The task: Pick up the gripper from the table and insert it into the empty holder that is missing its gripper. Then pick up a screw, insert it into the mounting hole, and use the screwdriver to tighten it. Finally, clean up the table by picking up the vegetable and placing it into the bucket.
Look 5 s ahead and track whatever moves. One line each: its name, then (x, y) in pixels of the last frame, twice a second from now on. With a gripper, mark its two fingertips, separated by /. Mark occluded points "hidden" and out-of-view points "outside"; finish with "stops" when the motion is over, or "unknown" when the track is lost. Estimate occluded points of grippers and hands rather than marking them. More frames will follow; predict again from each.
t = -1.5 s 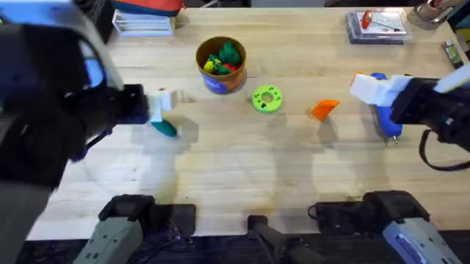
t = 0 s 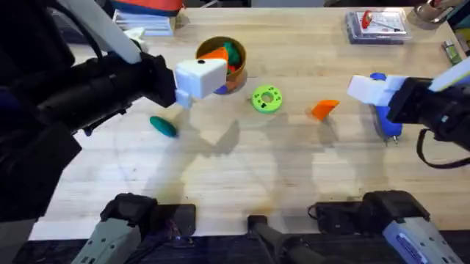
left gripper: (142, 29)/(225, 48) (136, 48)/(222, 77) (155, 76)/(227, 108) (171, 91)/(232, 122) (189, 100)/(243, 143) (196, 104)/(246, 153) stops
right gripper: (350, 87)/(355, 76) (350, 87)/(355, 76) (350, 87)/(355, 76) (350, 87)/(355, 76) (350, 87)/(355, 76) (350, 87)/(355, 76) (350, 87)/(355, 76) (348, 89)/(353, 77) (335, 100)/(340, 87) (320, 111)/(324, 96) (315, 117)/(320, 102)

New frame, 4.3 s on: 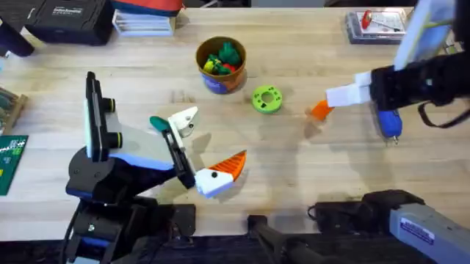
orange gripper finger: (324, 109) (324, 109) (324, 109) (314, 102) (304, 95) (284, 95) (250, 107) (215, 120) (217, 117) (210, 115) (204, 113)
right gripper: (324, 107)/(328, 93) (314, 117)/(319, 100) (316, 117)/(321, 104) (309, 107)/(312, 98) (302, 97)/(303, 92) (283, 96)/(284, 94) (248, 108)/(250, 110) (213, 120)/(216, 125) (215, 117)/(219, 123) (208, 115)/(212, 122) (201, 113)/(205, 120)

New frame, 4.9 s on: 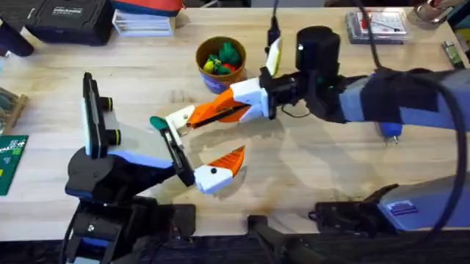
orange gripper finger: (205, 114) (199, 111) (191, 112) (187, 111) (191, 112) (193, 113) (194, 114) (195, 115) (198, 117) (201, 121) (203, 123)
left gripper: (194, 106)/(245, 146) (188, 103)/(241, 139) (184, 101)/(238, 133) (180, 101)/(234, 128) (184, 102)/(238, 133) (191, 103)/(240, 136) (202, 105)/(241, 138) (212, 107)/(241, 139) (220, 111)/(243, 145) (225, 117)/(246, 153) (228, 121)/(248, 158)
right gripper: (203, 114)/(206, 120) (196, 111)/(200, 118) (188, 113)/(192, 120) (184, 111)/(187, 118) (186, 112)/(190, 119) (188, 113)/(192, 120) (187, 113)/(192, 121) (185, 114)/(192, 122) (192, 103)/(200, 116) (203, 86)/(213, 105) (224, 61)/(236, 84)

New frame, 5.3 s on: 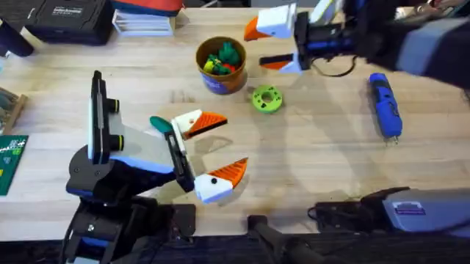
right gripper: (245, 39)/(259, 62) (247, 67)/(259, 75) (249, 96)/(259, 88) (254, 104)/(261, 96) (260, 109)/(264, 103) (257, 98)/(261, 94) (254, 88)/(257, 85) (242, 83)/(245, 81) (204, 102)/(207, 100) (191, 124)/(194, 122) (191, 125)/(194, 123)

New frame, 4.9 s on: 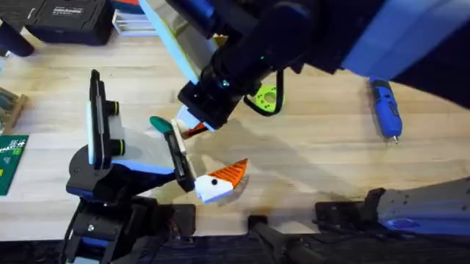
orange gripper finger: (203, 123) (203, 123) (203, 123) (203, 123) (206, 127) (209, 133) (213, 138) stops
left gripper: (228, 122)/(248, 158) (228, 122)/(248, 158) (228, 122)/(248, 158) (228, 122)/(248, 158) (229, 125)/(246, 155) (232, 130)/(242, 148) (235, 135)/(239, 142) stops
right gripper: (192, 125)/(195, 123) (189, 122)/(192, 120) (190, 123)/(193, 121) (180, 132)/(190, 110) (189, 133)/(203, 102) (214, 129)/(231, 95) (238, 125)/(258, 88) (295, 104)/(326, 81) (374, 72)/(421, 72) (364, 92)/(406, 95) (356, 93)/(395, 93)

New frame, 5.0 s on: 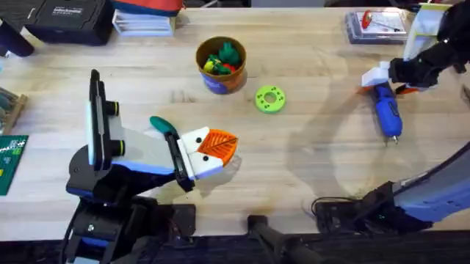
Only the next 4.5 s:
blue electric screwdriver: (386, 106) (386, 106) (386, 106) (390, 100) (399, 84) (410, 55) (343, 44) (249, 42) (212, 56) (198, 67)
right gripper: (356, 93)/(395, 93) (357, 95)/(392, 93) (362, 96)/(390, 95) (371, 90)/(395, 90) (387, 71)/(409, 76) (403, 38)/(423, 40) (336, 15)/(355, 16) (238, 6)/(257, 3) (197, 40)/(218, 15) (180, 67)/(203, 26)

